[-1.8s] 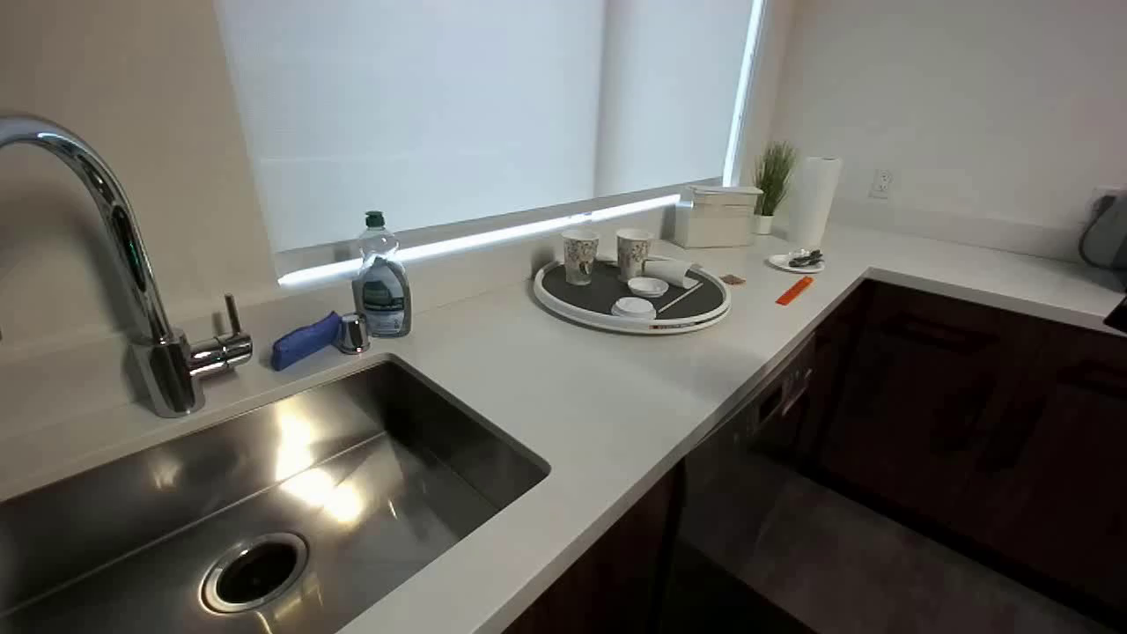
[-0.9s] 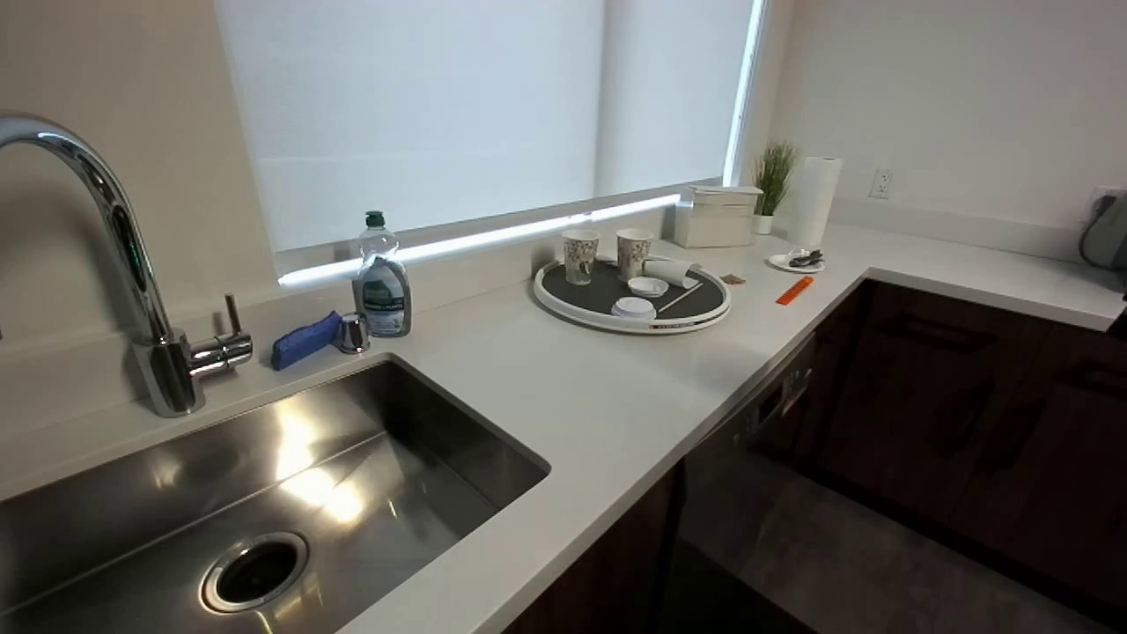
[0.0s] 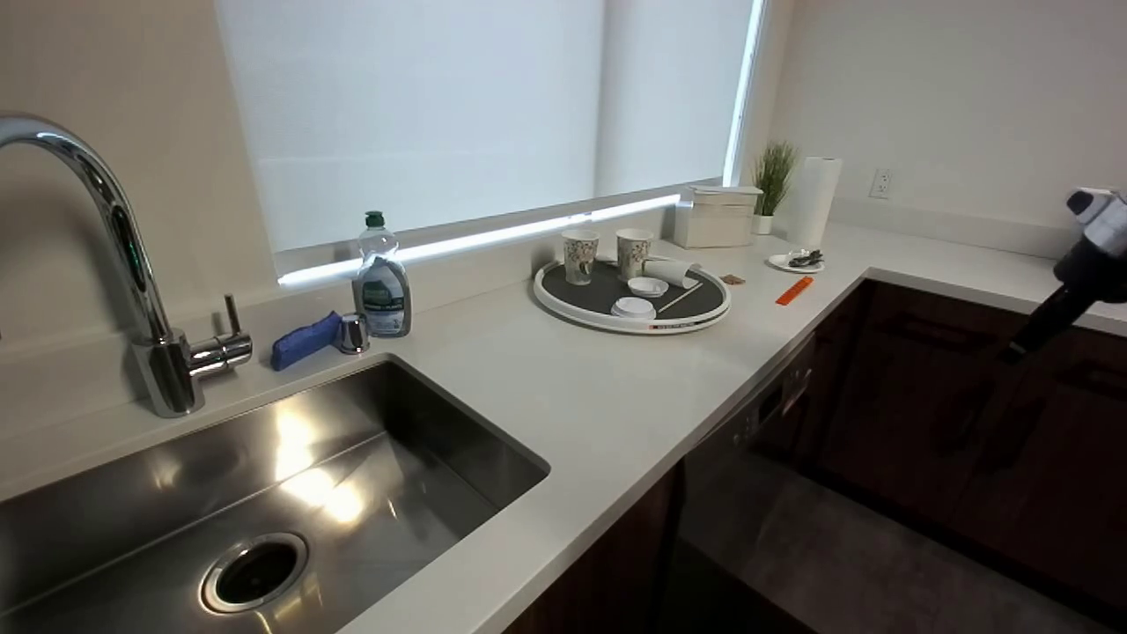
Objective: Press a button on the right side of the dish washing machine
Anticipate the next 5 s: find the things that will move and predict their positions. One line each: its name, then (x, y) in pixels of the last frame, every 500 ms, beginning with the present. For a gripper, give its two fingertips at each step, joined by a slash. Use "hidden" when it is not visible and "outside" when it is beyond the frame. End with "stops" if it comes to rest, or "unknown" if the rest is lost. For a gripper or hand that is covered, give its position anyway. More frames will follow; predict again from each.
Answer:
gripper: (1029, 334)/(1003, 360) (966, 339)/(947, 361) (970, 342)/(950, 363) (974, 368)/(952, 384) (964, 368)/(944, 384) (929, 372)/(910, 383) (918, 386)/(899, 397) (908, 380)/(886, 390) (882, 381)/(864, 392) (860, 384)/(844, 395) (828, 387)/(818, 394)

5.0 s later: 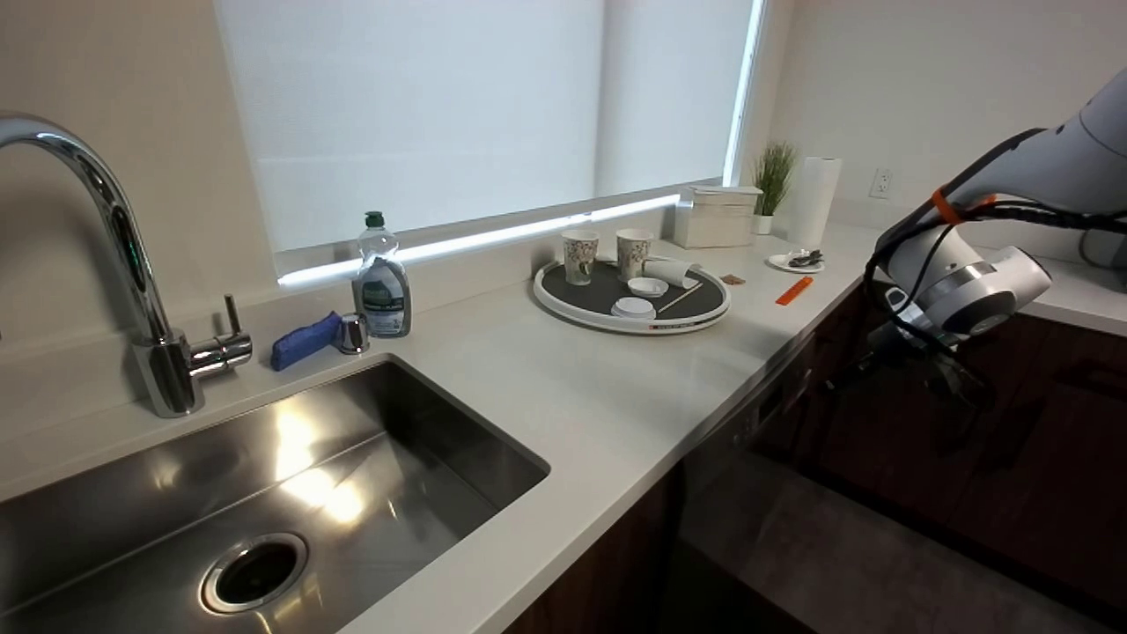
gripper: (828, 387)/(818, 394) (809, 390)/(808, 391) (799, 388)/(799, 388) (790, 386)/(790, 386) (790, 386)/(790, 386) (789, 386)/(789, 386) (789, 386)/(789, 386) (796, 387)/(795, 387) (815, 396)/(815, 396) (816, 385)/(816, 385) (808, 377)/(808, 377)

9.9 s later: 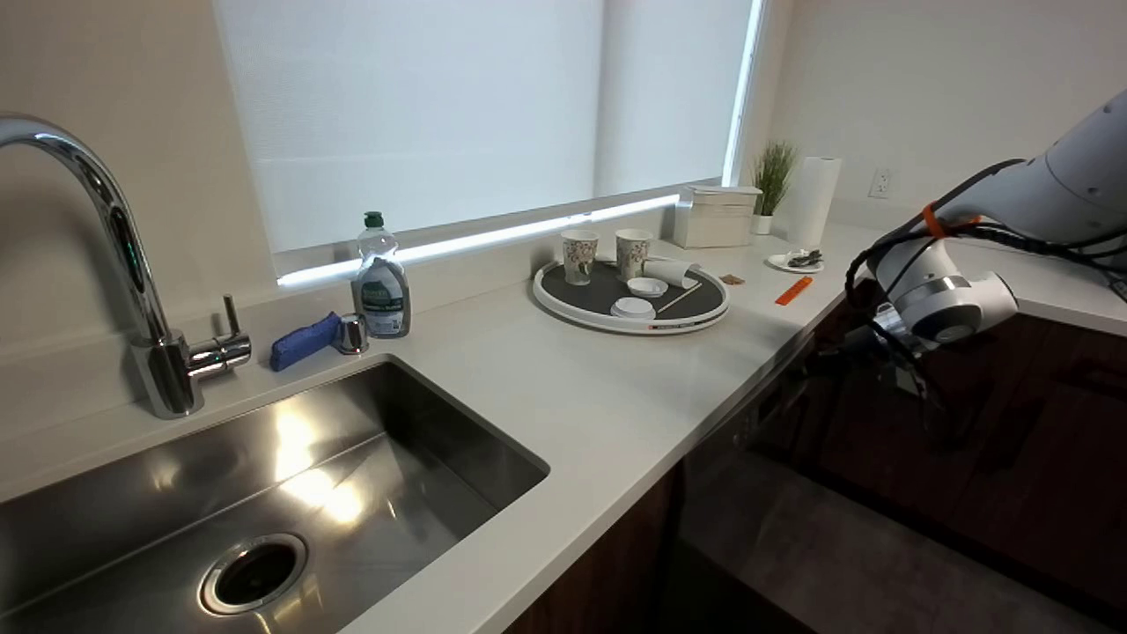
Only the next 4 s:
gripper: (793, 380)/(793, 380) (793, 380)/(793, 380) (794, 380)/(793, 380) (794, 380)/(794, 380) (805, 388)/(804, 388) (823, 401)/(823, 401) (849, 403)/(840, 408) (875, 398)/(858, 411) (899, 391)/(881, 408)

